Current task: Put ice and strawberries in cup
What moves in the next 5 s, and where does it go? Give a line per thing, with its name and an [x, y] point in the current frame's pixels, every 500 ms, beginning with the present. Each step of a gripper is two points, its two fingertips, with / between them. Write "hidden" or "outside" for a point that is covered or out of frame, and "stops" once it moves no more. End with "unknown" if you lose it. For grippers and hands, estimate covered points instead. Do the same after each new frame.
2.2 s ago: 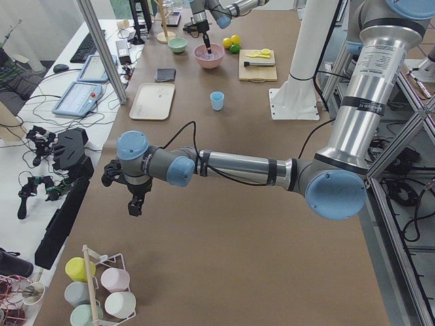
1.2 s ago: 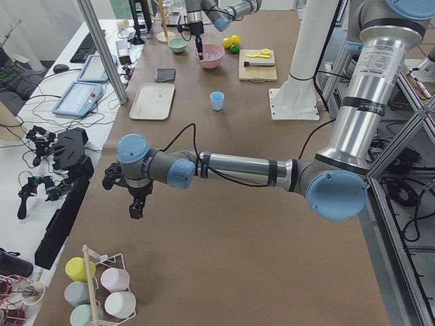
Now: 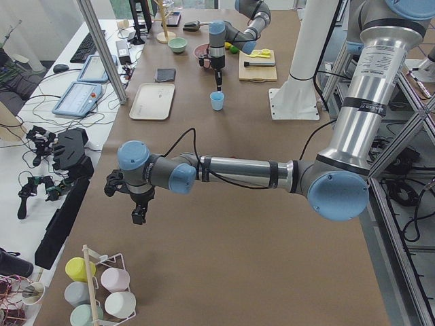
left gripper: [138, 224]/[140, 221] [138, 225]/[140, 221] [142, 222]/[144, 219] [149, 218]/[151, 215] [156, 213]/[158, 210] [182, 191]/[184, 189] [210, 167]/[212, 165] [217, 164]/[219, 163] [223, 163]/[225, 162] [227, 162]/[229, 160] [227, 160]/[229, 159]
right gripper: [218, 90]/[220, 90] [217, 93]/[219, 93] [212, 86]/[214, 85] [204, 71]/[206, 71] [195, 57]/[197, 57] [193, 47]/[195, 46] [192, 37]/[194, 36] stops

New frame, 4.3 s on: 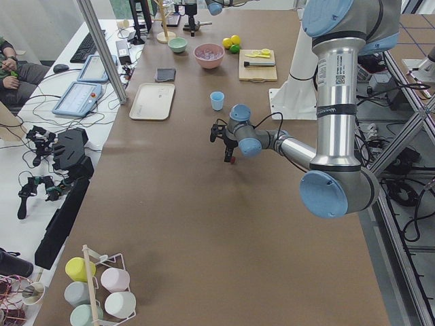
red strawberry: [232, 161] [232, 161] [232, 161] [232, 161] [232, 161] [232, 161] [232, 161] [232, 161] [228, 144] [223, 124] [221, 108]
left gripper: [226, 162]/[228, 161] [227, 161]/[229, 160] [228, 160]/[230, 158] [228, 161]/[230, 159] [229, 162]/[231, 161] [230, 164]/[232, 162] [231, 164]/[233, 161] [232, 162]/[234, 160] [227, 145]/[229, 143] [222, 125]/[224, 123] [220, 109]/[222, 108]

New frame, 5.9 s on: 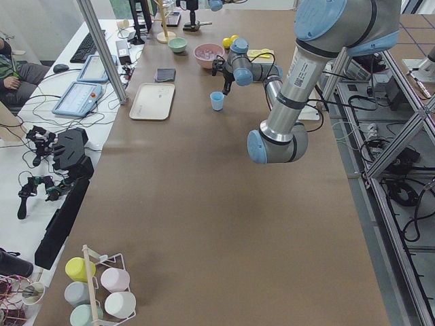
red strawberry: [225, 93] [221, 95] [218, 97] hidden hidden hidden [215, 98] stops
left gripper: [224, 94]/[226, 93] [221, 96]/[223, 95] [217, 98]/[219, 97] [206, 105]/[208, 104] [187, 117]/[189, 116] [169, 128]/[171, 127] [161, 172]/[160, 169] [166, 202]/[164, 198] [176, 221]/[175, 217] [184, 237]/[184, 234] [185, 242]/[185, 238]
right gripper: [192, 31]/[194, 30] [192, 30]/[194, 29] [192, 29]/[194, 28] [192, 27]/[194, 27] [192, 25]/[194, 25] [192, 24]/[194, 23] [192, 19]/[194, 18] outside outside outside outside

